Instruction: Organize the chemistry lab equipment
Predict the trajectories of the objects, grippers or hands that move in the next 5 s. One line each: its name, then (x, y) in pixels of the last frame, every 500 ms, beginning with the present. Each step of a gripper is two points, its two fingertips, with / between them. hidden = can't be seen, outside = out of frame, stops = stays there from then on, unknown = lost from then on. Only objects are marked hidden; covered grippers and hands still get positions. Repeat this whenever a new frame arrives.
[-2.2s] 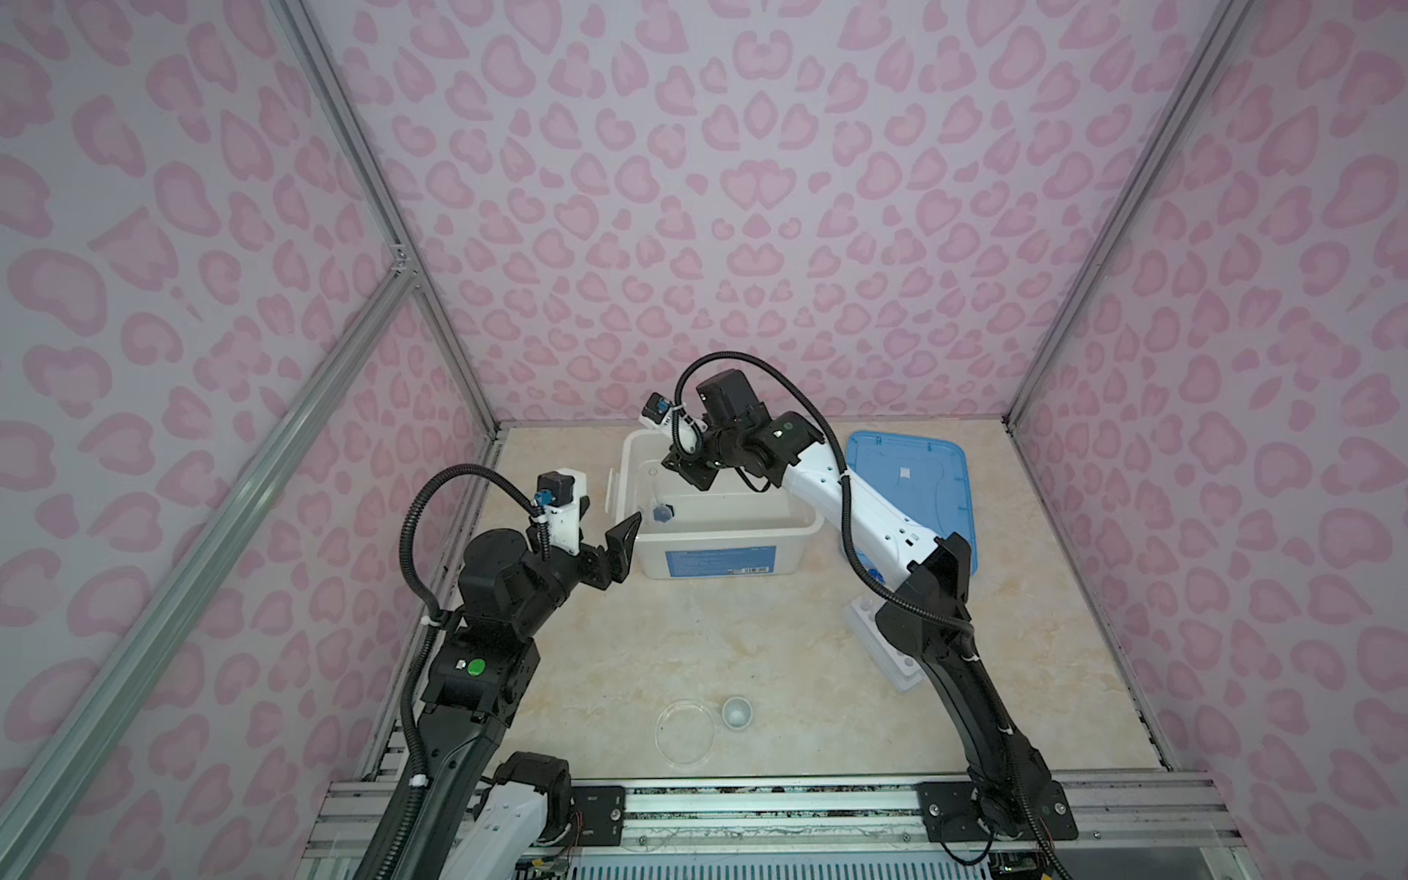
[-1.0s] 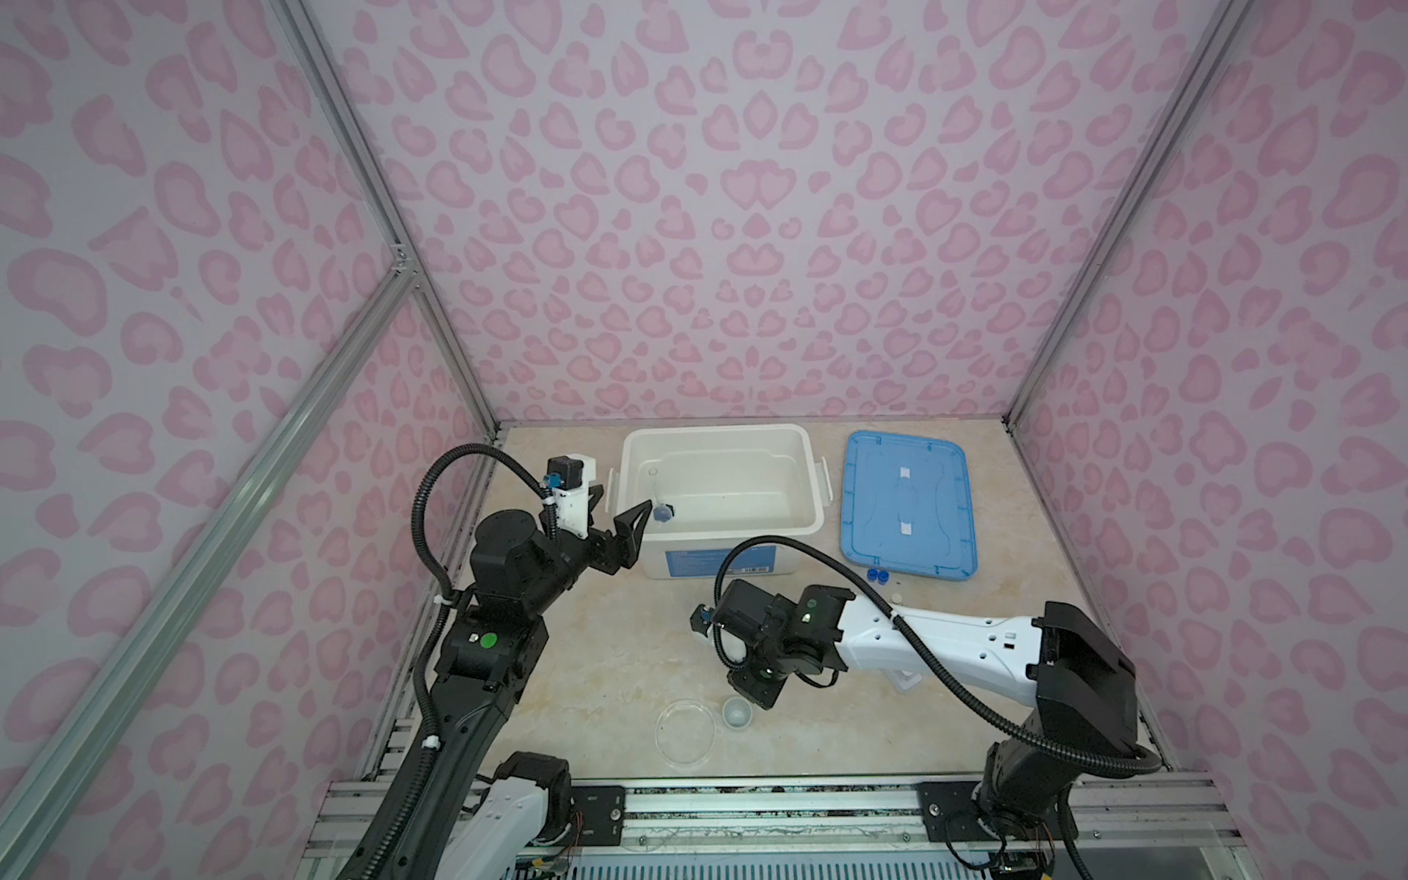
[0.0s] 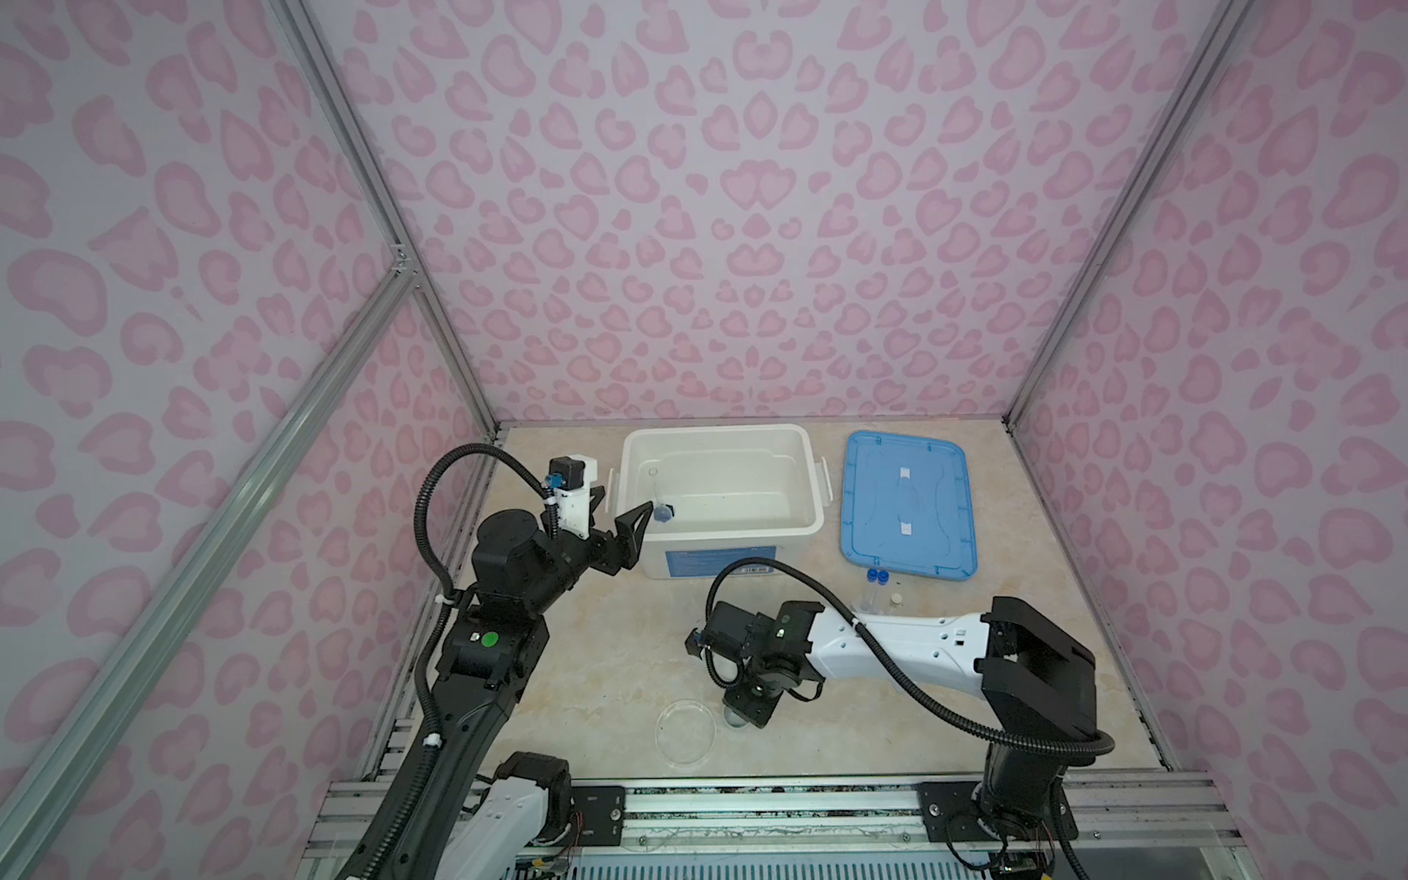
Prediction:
small clear glass flask: (735, 713) (735, 713) (731, 661) (728, 609) (724, 557) (716, 489) (711, 499) (706, 506) stops
robot's right gripper: (740, 709)/(747, 696) (741, 708)/(745, 700) (740, 701)/(741, 699) (731, 657)/(732, 654) (730, 546)/(732, 544) (718, 474)/(720, 473) (714, 492)/(714, 491) (708, 499)/(709, 498) stops

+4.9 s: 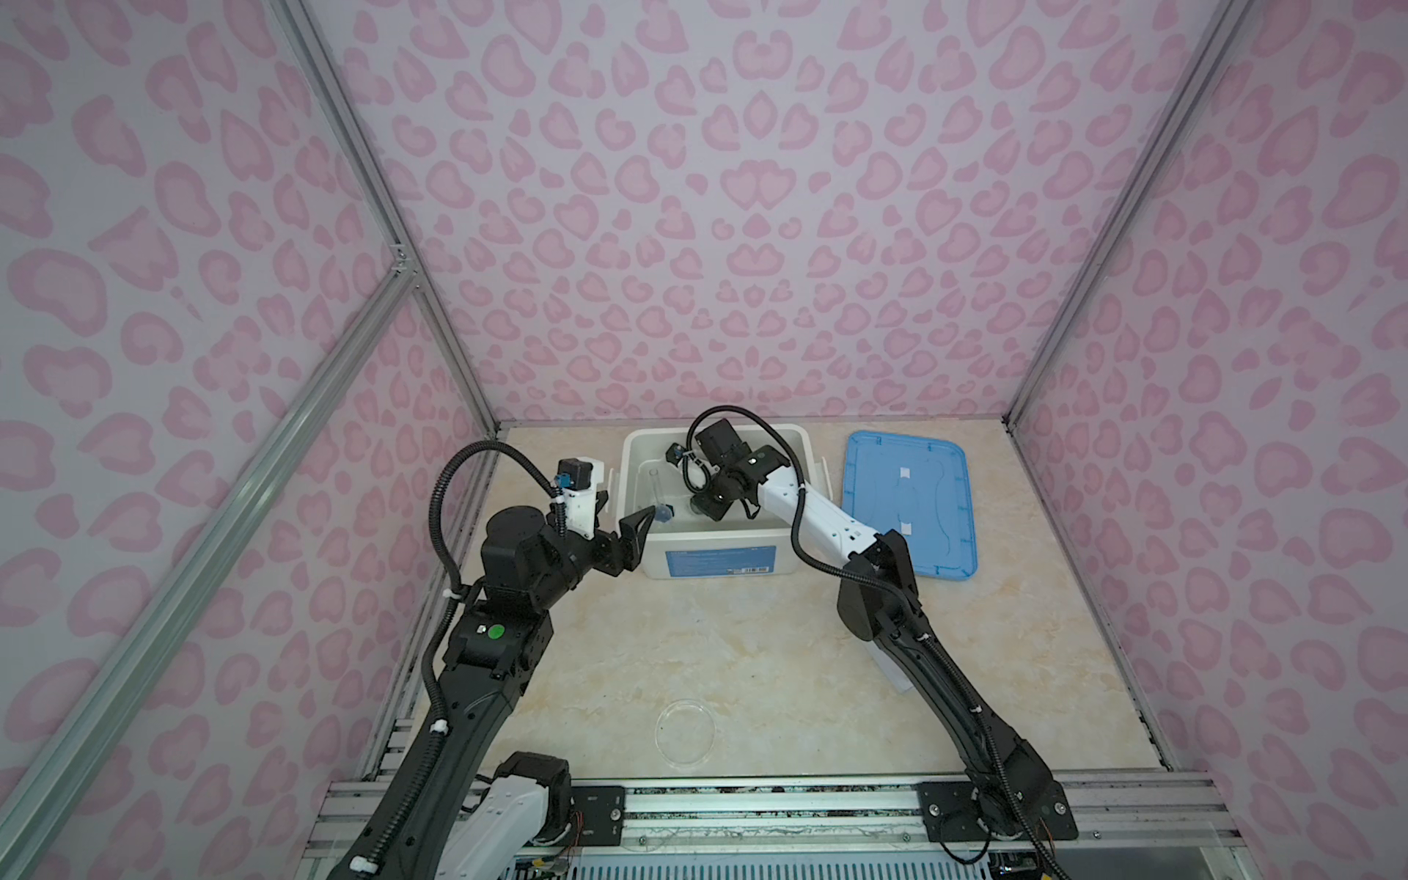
small clear glass flask: (702, 508) (706, 506) (719, 508) (731, 509) (738, 513) (746, 514) (755, 512) (755, 508) (753, 513) (750, 517) (744, 523)
robot's right gripper: (701, 499)/(703, 496) (702, 487)/(706, 481) (703, 461)/(709, 452) (718, 466)/(729, 452) (724, 599)/(736, 579) (710, 691)/(723, 672) (704, 710)/(714, 694) (694, 710)/(701, 698) (691, 710)/(694, 703) (697, 707)/(699, 704) (707, 694)/(707, 693)

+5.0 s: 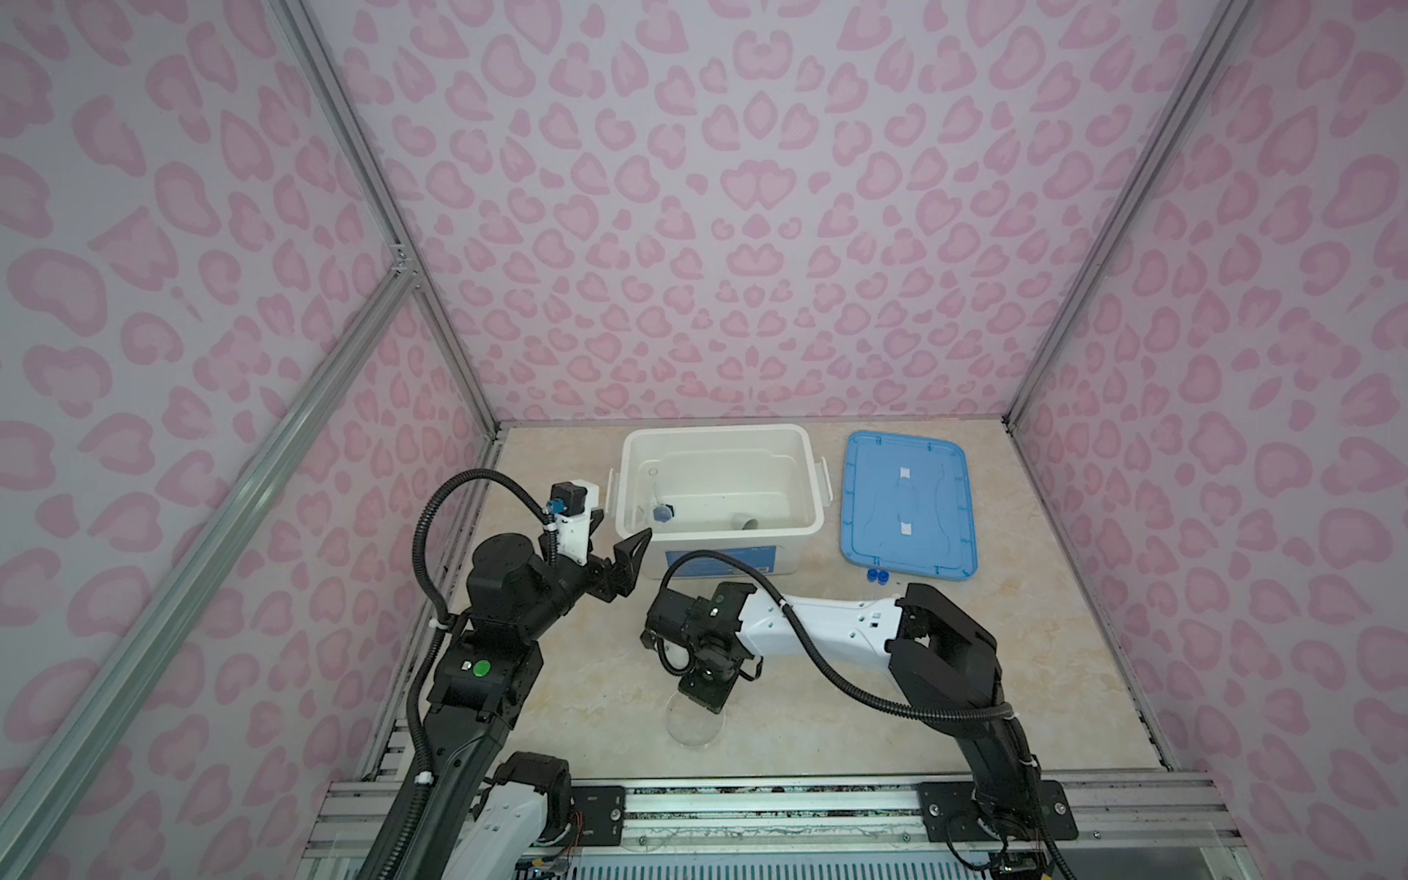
small clear glass flask: (744, 524) (728, 526) (707, 528) (691, 528) (698, 529) (717, 530) (731, 528) (714, 524) (699, 521) stops
clear petri dish: (693, 719) (714, 627) (737, 501) (745, 480) (751, 483) (752, 493) (752, 500) (752, 506) (752, 511) stops
robot's left gripper: (603, 513)/(649, 531) (602, 494)/(649, 510) (595, 466)/(642, 474) (605, 487)/(650, 499) stops
robot's right gripper: (707, 691)/(708, 690) (723, 608)/(723, 607) (756, 476)/(757, 475) (771, 451)/(772, 451) (772, 467)/(773, 467) (772, 479)/(772, 478) (771, 489)/(772, 488) (769, 497)/(770, 497) (768, 500)/(769, 499) (765, 500)/(769, 497) (759, 471)/(767, 466)

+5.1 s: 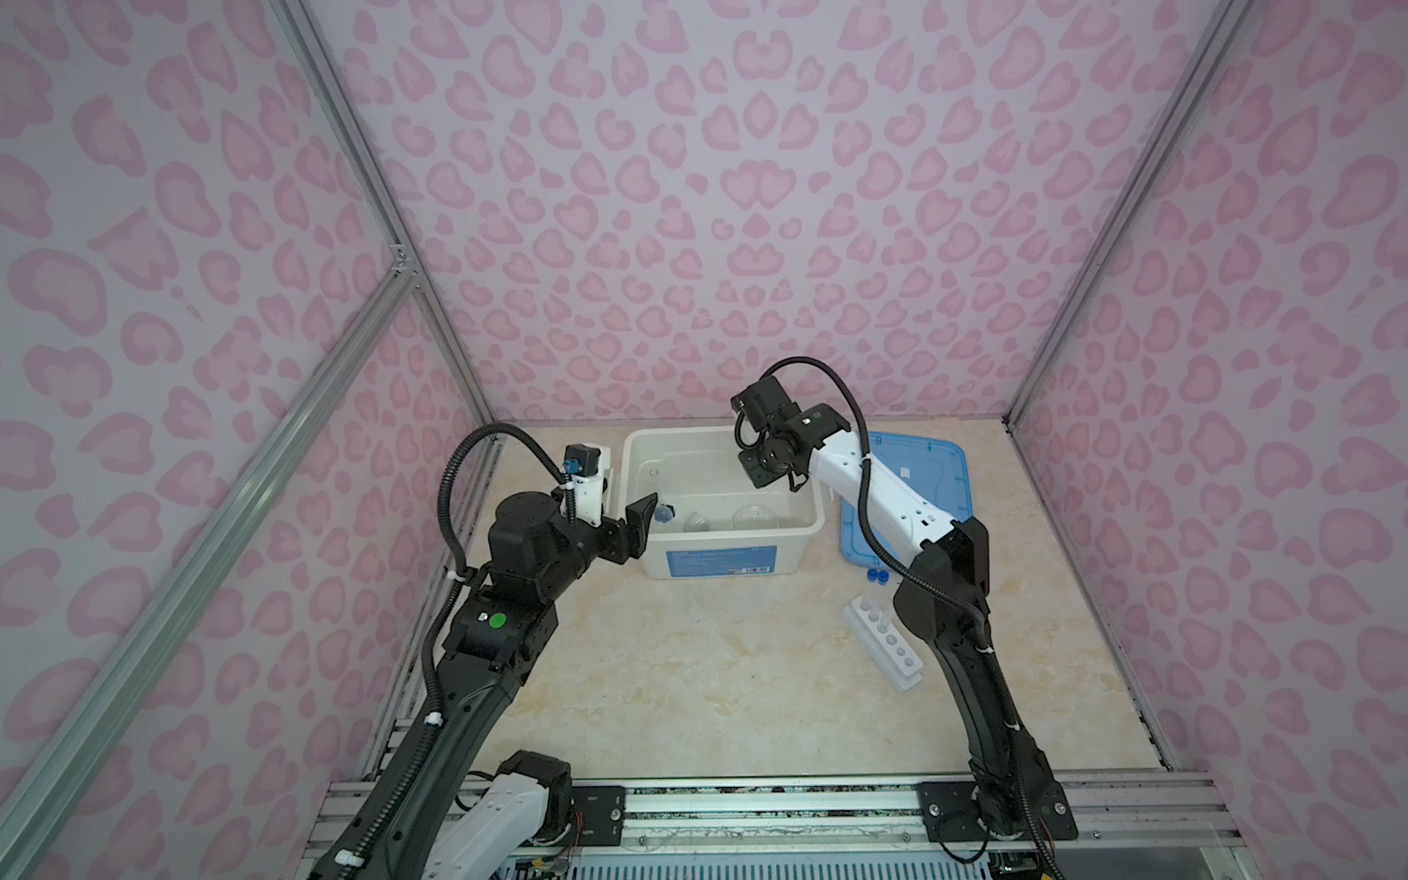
blue plastic bin lid: (909, 504) (909, 504) (909, 504) (909, 504) (908, 504) (907, 504) (906, 504) (909, 495) (913, 488) (920, 480) (931, 456)
robot's left gripper: (607, 482)/(655, 497) (608, 472)/(656, 488) (626, 472)/(673, 491) (637, 476)/(683, 496) (637, 470)/(683, 491) (640, 466)/(686, 485) (641, 463)/(686, 483) (640, 469)/(686, 488) (641, 472)/(686, 491) (657, 467)/(701, 487) (678, 469)/(719, 489)
robot's right gripper: (759, 466)/(768, 461) (812, 431)/(825, 426) (943, 494)/(960, 496) (983, 552)/(997, 556) (972, 561)/(983, 564) (969, 561)/(978, 563) (973, 561)/(973, 561) (972, 556)/(973, 556) (982, 535)/(983, 535) (991, 519)/(992, 519) (999, 503)/(1000, 504)

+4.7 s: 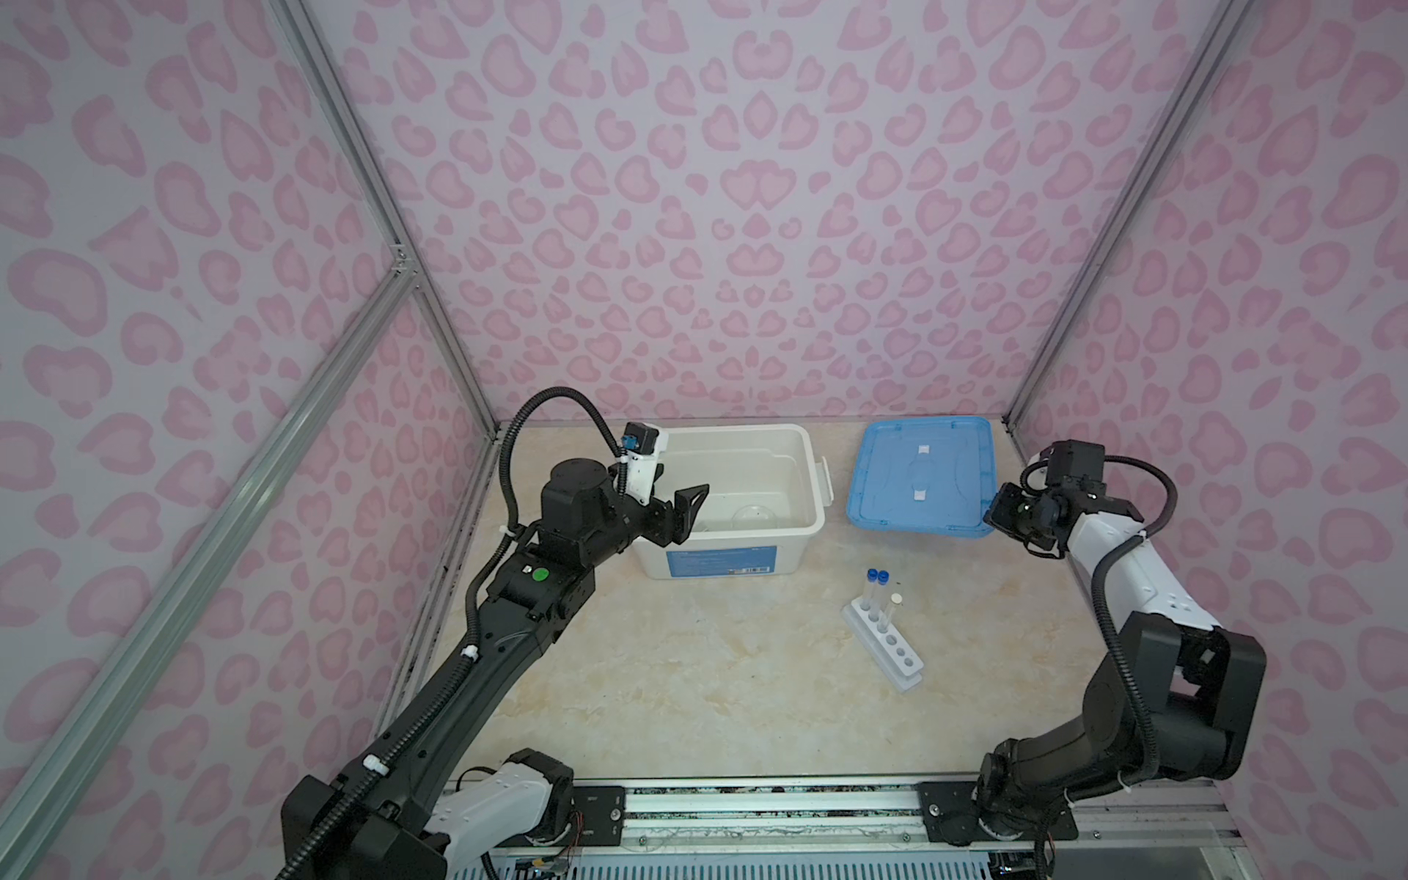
blue plastic bin lid: (924, 475) (936, 443) (940, 414) (906, 397) (862, 396) (853, 377) (849, 361) (843, 355) (791, 346) (731, 352) (702, 385)
robot's left gripper: (664, 468)/(707, 488) (695, 464)/(736, 484) (752, 449)/(788, 464) (791, 436)/(819, 445) (803, 431)/(826, 437) (805, 421)/(818, 425) (801, 417)/(805, 418) (781, 413)/(786, 416) (719, 403)/(727, 407) (646, 408)/(654, 415) (646, 427)/(650, 435)
robot's right gripper: (995, 515)/(996, 516) (1007, 494)/(1008, 494) (1031, 468)/(1031, 468) (998, 454)/(999, 454) (966, 445)/(966, 446) (947, 451)/(948, 451) (930, 450)/(930, 450) (915, 445)/(935, 449) (928, 426)/(950, 430) (894, 380)/(915, 386) (860, 360)/(869, 374)

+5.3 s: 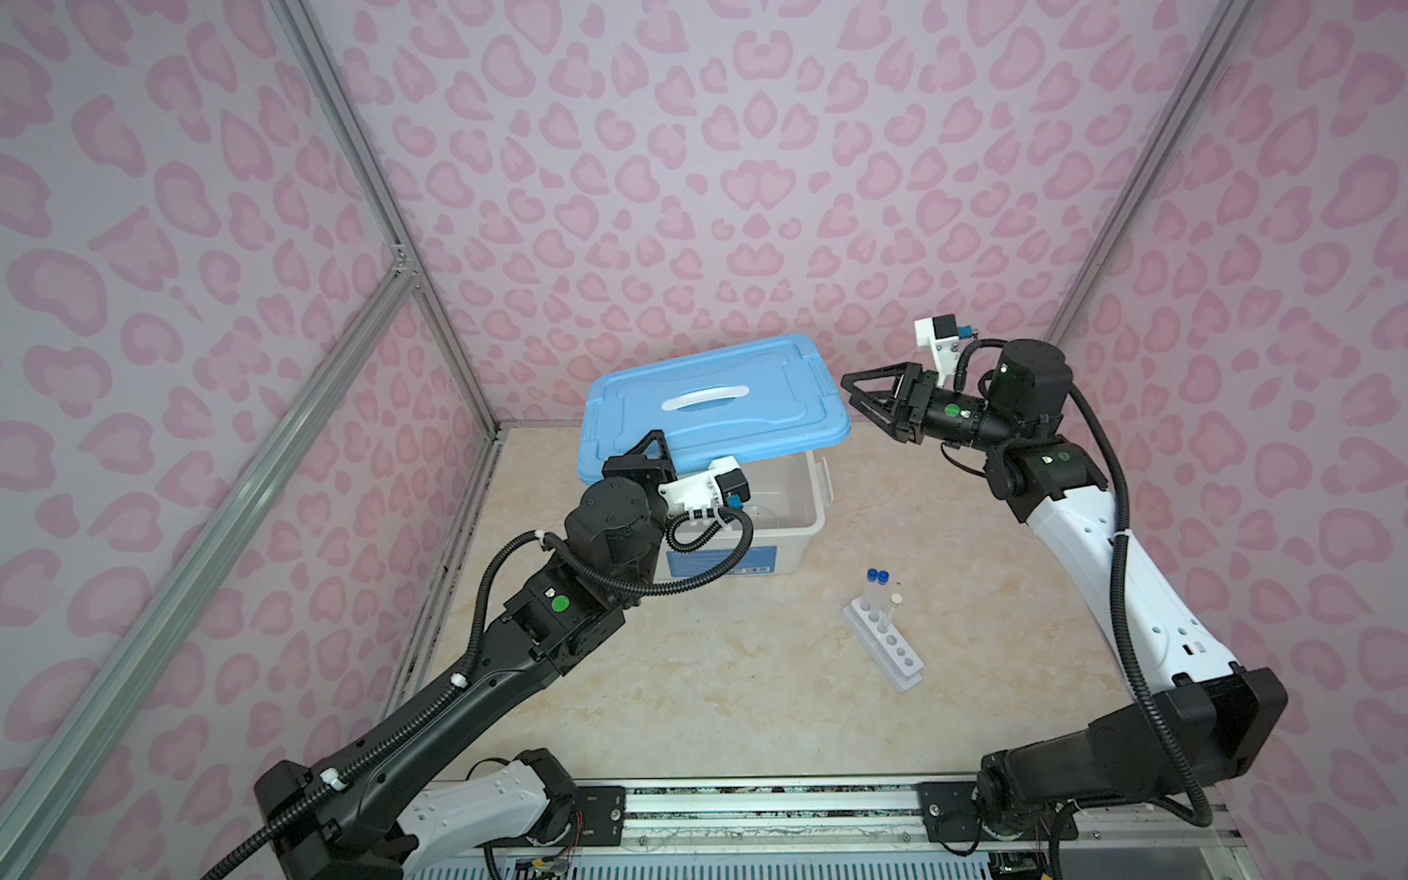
blue plastic bin lid: (713, 409) (726, 421) (726, 429) (722, 427) (719, 419) (719, 408) (722, 401) (722, 410) (719, 427) (719, 447) (717, 453)
robot's left gripper: (656, 431)/(659, 438) (675, 446)/(677, 453) (679, 454)/(680, 461) (689, 456)/(690, 480) (705, 461)/(712, 500) (712, 466)/(738, 513) (655, 440)/(709, 484) (539, 422)/(606, 433) (534, 445)/(572, 432) (554, 451)/(586, 438) (558, 456)/(590, 445)
robot's right gripper: (842, 381)/(849, 397) (820, 399)/(826, 416) (819, 413)/(821, 419) (814, 415)/(814, 420) (808, 396)/(807, 399) (811, 386)/(809, 389) (816, 381)/(815, 384) (816, 383)/(815, 386) (808, 399)/(808, 402) (802, 415)/(801, 418) (799, 423)/(798, 426)

